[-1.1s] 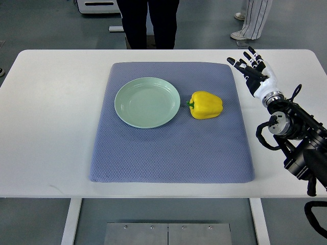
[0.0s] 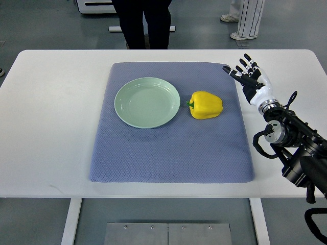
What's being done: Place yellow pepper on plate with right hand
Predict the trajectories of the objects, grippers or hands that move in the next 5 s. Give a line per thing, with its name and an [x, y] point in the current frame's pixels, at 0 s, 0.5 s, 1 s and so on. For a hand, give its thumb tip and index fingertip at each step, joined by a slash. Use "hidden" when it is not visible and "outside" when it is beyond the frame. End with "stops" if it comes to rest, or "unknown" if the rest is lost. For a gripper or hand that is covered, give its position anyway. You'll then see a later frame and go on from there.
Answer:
yellow bell pepper: [205, 105] [205, 105] [205, 105] [205, 105] [205, 105] [205, 105] [205, 105] [205, 105] [205, 105] [206, 104] [201, 97]
black and white robot hand: [224, 67]/[240, 60] [224, 66]/[241, 58] [226, 64]/[243, 55] [225, 57]/[243, 46] [222, 57]/[238, 38] [216, 71]/[224, 43] [208, 89]/[206, 55] [200, 107]/[188, 66] [199, 120]/[184, 84] [200, 115]/[188, 90] [193, 104]/[186, 87]

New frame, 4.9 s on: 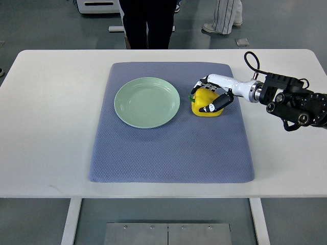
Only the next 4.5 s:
yellow bell pepper: [207, 103] [185, 86] [158, 82] [159, 84] [159, 96] [157, 103] [156, 107] stops
black and white robot hand: [199, 110]/[192, 93] [176, 92]/[170, 74] [149, 90]/[143, 71] [149, 92]/[143, 74] [150, 103]/[143, 86] [150, 110]/[142, 87] [154, 108]/[146, 65] [161, 79]/[169, 40] [205, 46]/[228, 22] [225, 39]/[252, 24]

